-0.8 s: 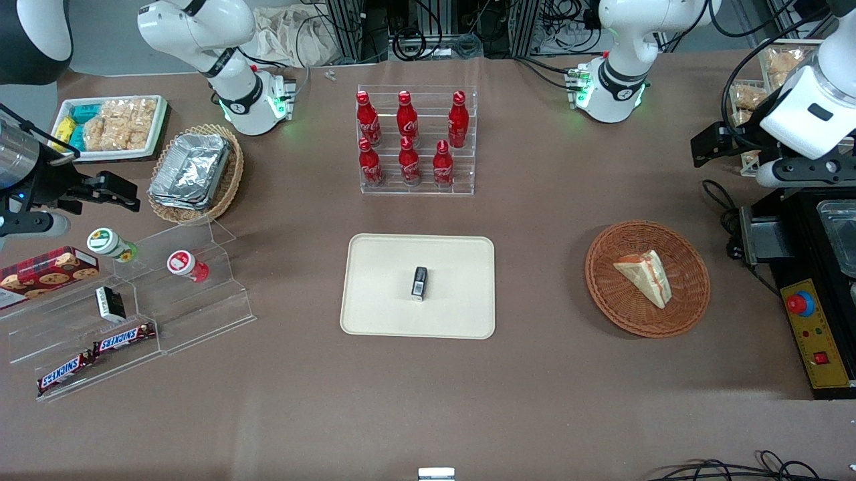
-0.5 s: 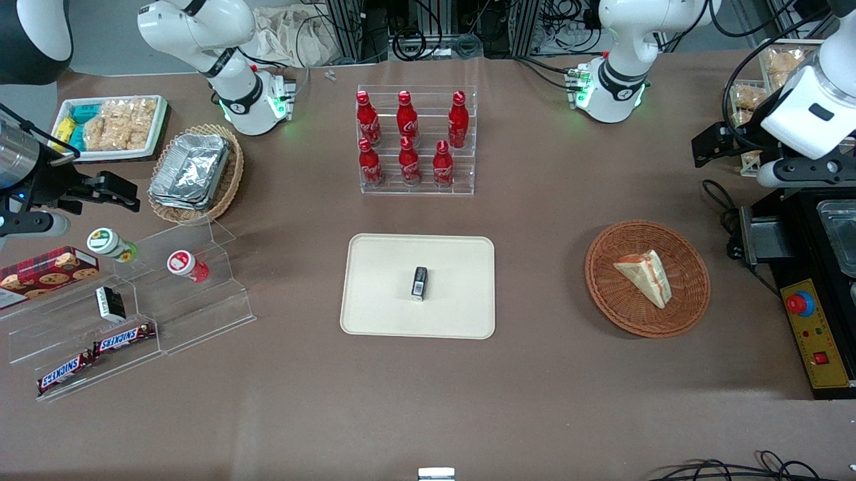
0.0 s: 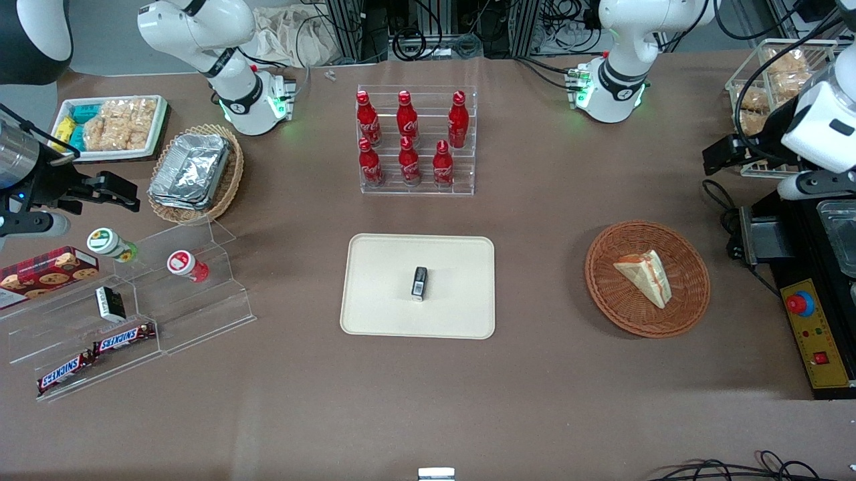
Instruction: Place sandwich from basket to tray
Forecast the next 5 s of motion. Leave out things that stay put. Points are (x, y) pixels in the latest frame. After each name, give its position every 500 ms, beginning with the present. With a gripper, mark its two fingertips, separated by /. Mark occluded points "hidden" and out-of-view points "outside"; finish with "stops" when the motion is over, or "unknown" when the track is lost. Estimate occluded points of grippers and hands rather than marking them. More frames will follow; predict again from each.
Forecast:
wrapped triangular sandwich: (646, 275) (646, 275) (646, 275) (646, 275) (646, 275) (662, 272) (677, 258) (647, 254) (596, 257) (540, 257) (494, 269)
gripper: (708, 180)/(764, 172) (692, 227)/(734, 205) (669, 260)/(698, 235) (645, 277)/(670, 254) (636, 280)/(654, 263) (653, 277)/(662, 269) (677, 252)/(685, 247) (642, 244)/(652, 242) (593, 244)/(602, 243) (539, 233)/(549, 234) (488, 251)/(497, 251)

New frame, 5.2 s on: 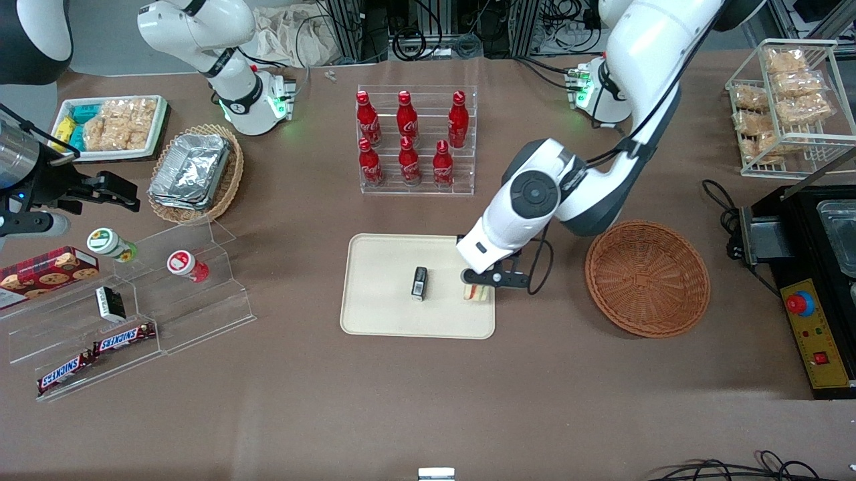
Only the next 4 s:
gripper: (474, 260)/(483, 261) (470, 278)/(478, 278) (473, 279)/(481, 279) (465, 280)/(490, 281) (489, 287)/(530, 284) (550, 252)/(598, 247) (635, 230)/(688, 226) (701, 198)/(756, 192) (706, 182)/(762, 177)

